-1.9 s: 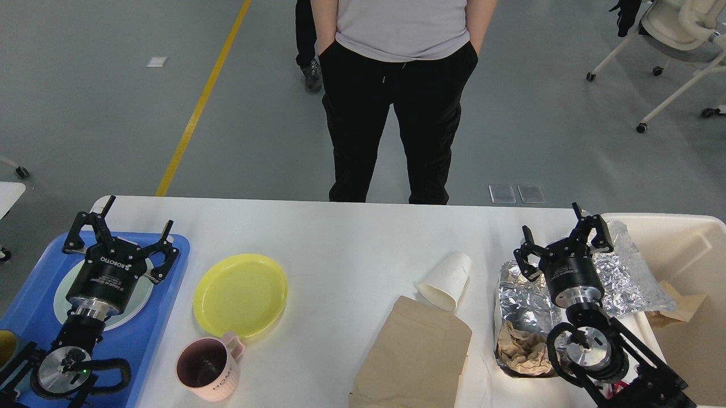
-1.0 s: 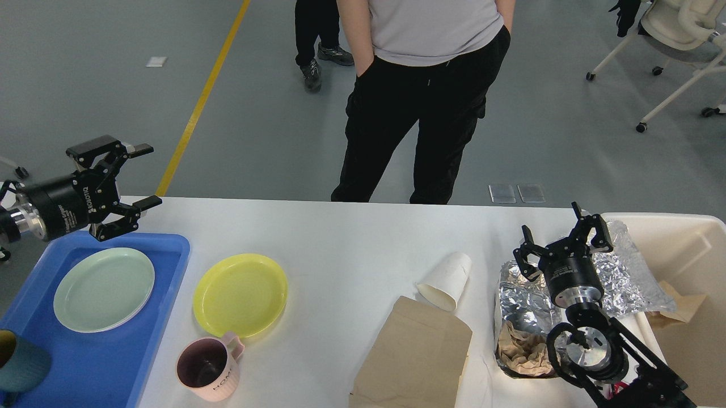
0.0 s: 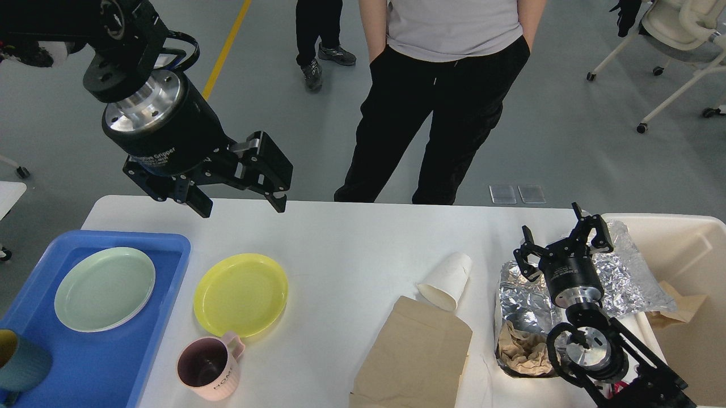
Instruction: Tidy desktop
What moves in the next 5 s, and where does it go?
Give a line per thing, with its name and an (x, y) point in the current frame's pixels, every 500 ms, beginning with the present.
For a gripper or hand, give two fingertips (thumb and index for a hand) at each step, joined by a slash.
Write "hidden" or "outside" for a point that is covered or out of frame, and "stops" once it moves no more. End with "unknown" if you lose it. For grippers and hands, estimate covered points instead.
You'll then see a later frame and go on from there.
pink mug: (210, 368) (210, 368) (210, 368) (210, 368) (210, 368) (210, 368) (214, 369) (208, 369) (159, 342) (110, 315) (62, 321)
robot's left gripper: (282, 207)/(214, 210) (275, 230)/(205, 238) (225, 300)/(169, 314) (186, 355)/(134, 366) (190, 368)/(145, 379) (200, 374)/(184, 378) (192, 377)/(192, 377) (186, 373)/(186, 373) (161, 312)/(161, 312) (117, 291)/(117, 291) (35, 331)/(35, 331)

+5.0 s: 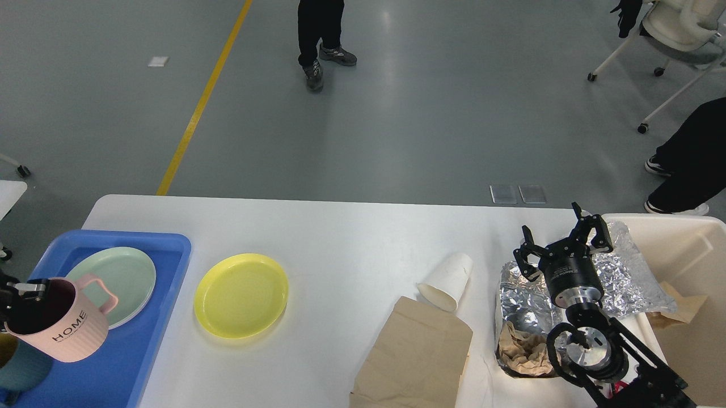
pink mug: (61, 320) (75, 339) (77, 354) (90, 360) (96, 362) stops
robot's left gripper: (36, 326)/(36, 326) (55, 356)/(55, 356) (50, 370)/(50, 370) (83, 361)/(34, 381) (68, 353)/(9, 376) (106, 263)/(43, 283) (214, 203)/(147, 225) (211, 225)/(161, 255) (197, 295)/(169, 337) (217, 306)/(196, 339) (223, 318)/(213, 333)

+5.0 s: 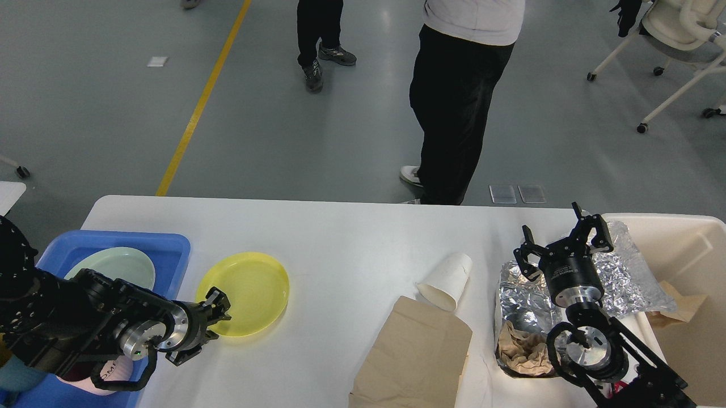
yellow plate: (243, 295) (243, 287) (244, 279) (231, 240) (215, 202) (85, 206) (87, 258) (100, 279) (106, 286) stops
robot's left gripper: (223, 318)/(213, 333) (218, 332)/(218, 332) (219, 332)/(219, 332) (184, 275)/(184, 275) (168, 235)/(168, 235) (34, 244)/(34, 244) (42, 296)/(42, 296) (62, 317)/(61, 318) (69, 292)/(34, 332) (54, 220)/(33, 265) (117, 135)/(152, 172)

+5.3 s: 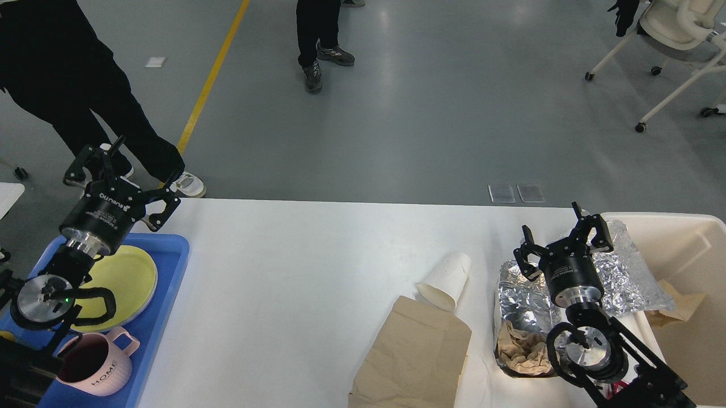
robot's left gripper: (128, 142)/(175, 172) (122, 185)/(173, 207) (130, 202)/(184, 216) (137, 190)/(187, 209) (120, 199)/(169, 217) (123, 195)/(174, 212) stops
robot's right gripper: (570, 201)/(525, 222) (570, 201)/(525, 222) (570, 201)/(525, 222) (570, 201)/(525, 222) (570, 201)/(525, 222) (570, 201)/(525, 222) (570, 201)/(525, 222) (595, 186)/(548, 209) (627, 178)/(578, 200) (613, 181)/(566, 204) (592, 161)/(557, 196)

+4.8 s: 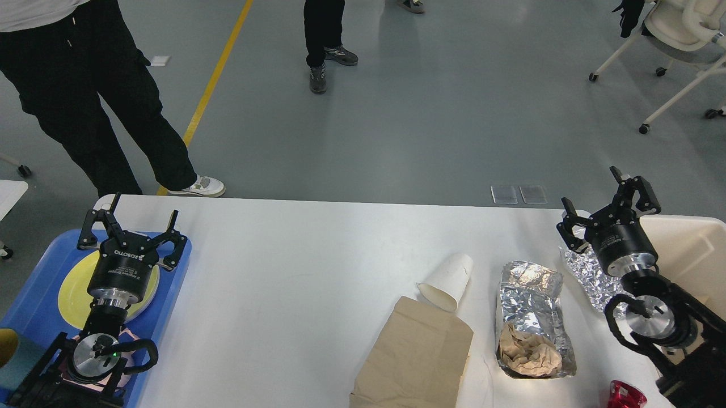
brown paper bag: (412, 357) (412, 357) (412, 357) (412, 357) (412, 357) (412, 357) (409, 360) (414, 367) (424, 361) (485, 334) (592, 314)
hand on the left: outside outside outside outside (201, 26)/(170, 22) (196, 25)/(184, 27) (208, 25)/(201, 27) (237, 22)/(214, 17) (304, 11)/(279, 7) outside outside
robot's right gripper: (606, 166)/(561, 194) (531, 150)/(536, 189) (499, 199)/(546, 216) (533, 261)/(607, 262) (496, 288)/(561, 297) (450, 368)/(503, 382) (439, 384)/(451, 389) (438, 395)/(438, 395) (439, 388)/(439, 388) (497, 315)/(497, 315) (589, 244)/(589, 244)

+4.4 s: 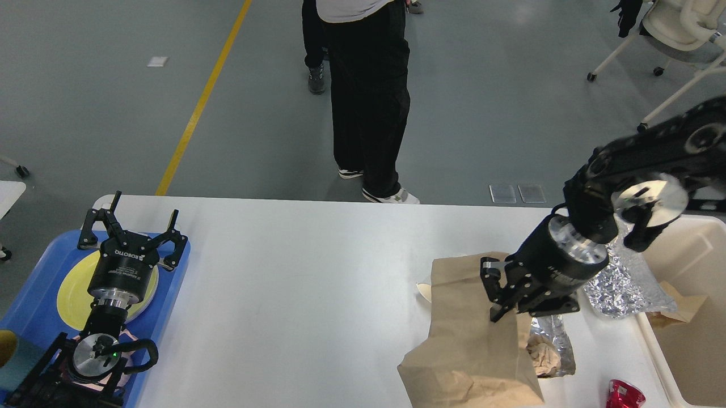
brown paper bag: (472, 337) (579, 316) (686, 296) (702, 341) (696, 339) (692, 335) (696, 377) stops
hand on the left: outside outside (498, 96)/(508, 102) (525, 87)/(534, 96) (644, 38)/(654, 42) (594, 11)/(587, 17) outside outside outside outside outside
hand on the right: outside outside outside outside outside (694, 65)/(698, 74) outside (652, 71)/(656, 82) outside outside (619, 42)/(624, 52)
robot's right gripper: (481, 332)/(481, 332) (570, 252)/(570, 252) outside outside (718, 359)/(718, 359) (681, 347)/outside (696, 341)/outside (704, 281)/outside (578, 238)/(647, 249) (540, 243)/(611, 252) (560, 229)/(630, 237)

